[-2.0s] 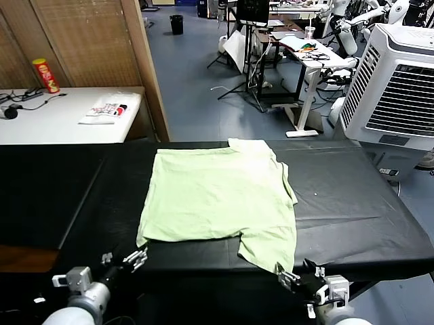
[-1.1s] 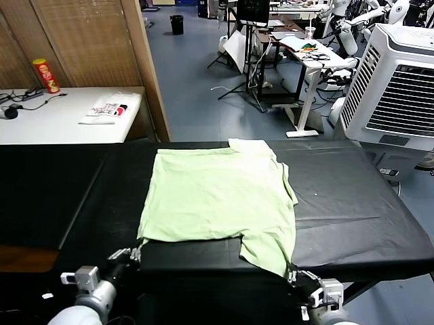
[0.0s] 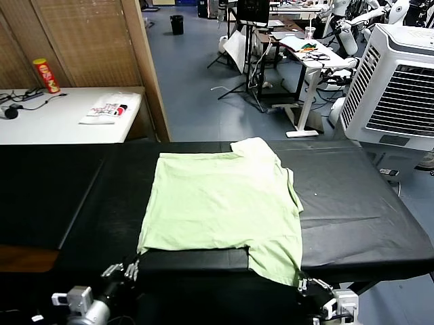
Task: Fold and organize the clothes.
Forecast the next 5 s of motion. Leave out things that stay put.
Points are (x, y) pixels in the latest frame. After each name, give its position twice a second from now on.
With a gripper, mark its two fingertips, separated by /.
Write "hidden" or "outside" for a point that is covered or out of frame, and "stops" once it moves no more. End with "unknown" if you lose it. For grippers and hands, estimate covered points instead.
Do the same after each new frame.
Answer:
light green polo shirt: (227, 204) (227, 204) (226, 207) (223, 201) (220, 193) (220, 189) (220, 189) (220, 189) (220, 192) (219, 207) (216, 218)
robot's left gripper: (136, 254)/(144, 254) (130, 254)/(156, 254) (140, 253)/(142, 253) (131, 239)/(134, 239) (135, 215)/(137, 215) (138, 209)/(140, 209) (129, 207)/(145, 208) (132, 224)/(157, 223) (141, 223)/(144, 223) (133, 237)/(135, 238) (119, 261)/(136, 263)
robot's right gripper: (297, 270)/(294, 270) (295, 271)/(293, 271) (300, 273)/(298, 273) (299, 227)/(297, 227) (286, 196)/(284, 196) (279, 186)/(278, 186) (297, 199)/(276, 203) (289, 217)/(277, 221) (293, 225)/(291, 225) (300, 246)/(298, 246) (311, 248)/(286, 255)

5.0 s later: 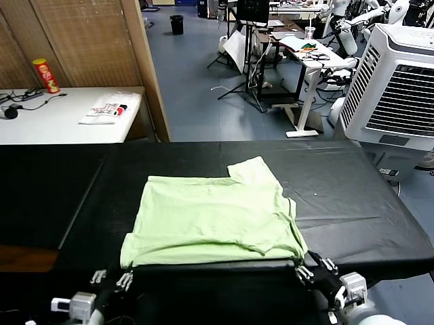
light green polo shirt: (216, 218) (216, 218) (216, 218) (216, 218) (215, 218) (213, 216) (212, 221) (213, 231) (213, 235) stops
robot's left gripper: (119, 261)/(136, 263) (115, 223)/(144, 224) (140, 183)/(163, 183) (143, 178)/(164, 177) (154, 179)/(160, 179) (151, 172)/(153, 172) (143, 183)/(145, 183) (134, 210)/(136, 210) (133, 233)/(136, 233) (124, 229)/(146, 231) (128, 217)/(153, 215)
robot's right gripper: (311, 248)/(286, 255) (314, 186)/(288, 191) (292, 163)/(271, 165) (274, 165)/(255, 166) (260, 168)/(259, 168) (268, 159)/(266, 160) (286, 182)/(284, 182) (284, 207)/(282, 208) (283, 216)/(281, 217) (303, 197)/(279, 203) (285, 192)/(263, 195)

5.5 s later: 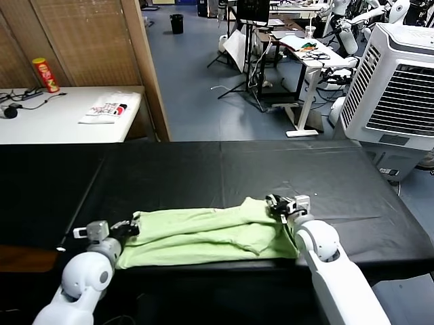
light green polo shirt: (210, 234) (210, 227) (207, 224) (207, 224) (208, 224) (194, 223) (133, 221) (151, 219) (170, 217) (174, 217) (178, 219)
robot's left gripper: (138, 218)/(145, 217) (144, 206)/(146, 206) (119, 195)/(140, 195) (119, 214)/(144, 213) (127, 223)/(146, 221) (126, 220)/(128, 220) (58, 214)/(62, 214) (128, 208)/(130, 208) (179, 201)/(181, 201) (191, 202)/(193, 202) (198, 206)/(203, 206)
robot's right gripper: (272, 195)/(268, 196) (275, 192)/(273, 192) (290, 190)/(268, 193) (289, 192)/(265, 195) (290, 192)/(266, 195) (291, 190)/(267, 193) (288, 193)/(264, 196) (295, 200)/(270, 203) (290, 203)/(266, 205) (286, 202)/(262, 205) (283, 203)/(259, 206)

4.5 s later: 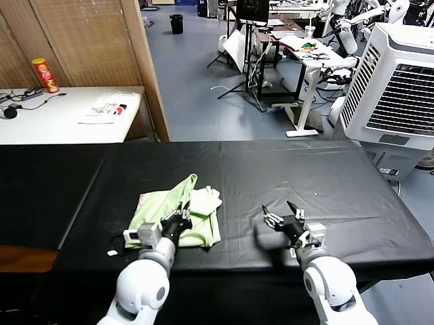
light green polo shirt: (174, 217) (178, 219) (180, 219) (182, 219) (182, 219) (183, 219) (149, 216) (115, 212) (88, 209) (101, 208) (134, 212)
robot's left gripper: (191, 202)/(193, 202) (198, 206)/(203, 206) (181, 200)/(205, 195) (134, 203)/(160, 198) (130, 215)/(150, 205) (139, 217)/(150, 210) (146, 213)/(148, 212) (116, 208)/(118, 208) (48, 185)/(52, 185) (91, 181)/(95, 181) (172, 194)/(176, 194)
robot's right gripper: (286, 202)/(262, 205) (283, 203)/(259, 206) (245, 196)/(222, 203) (228, 201)/(207, 212) (232, 188)/(208, 196) (233, 186)/(208, 194) (235, 188)/(211, 196) (243, 190)/(218, 197) (242, 191)/(218, 198) (248, 195)/(223, 200) (254, 198)/(230, 204)

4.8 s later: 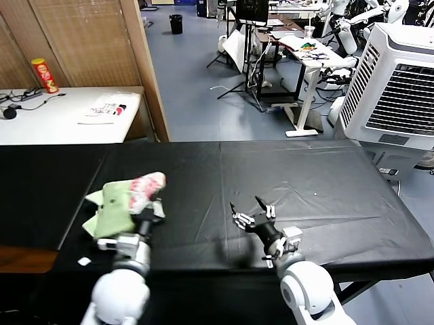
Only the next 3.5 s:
light green polo shirt: (123, 208) (151, 219) (151, 219) (153, 218) (178, 210) (193, 206) stops
robot's left gripper: (141, 186)/(144, 186) (182, 191)/(206, 193) (154, 192)/(184, 194) (128, 195)/(160, 195) (122, 203)/(154, 202) (120, 219)/(151, 218) (113, 248)/(145, 248) (97, 267)/(130, 266)
robot's right gripper: (255, 197)/(230, 202) (249, 201)/(225, 206) (215, 207)/(193, 208) (199, 205)/(192, 205) (231, 187)/(229, 188) (272, 192)/(249, 200) (308, 224)/(278, 229) (325, 258)/(292, 259)

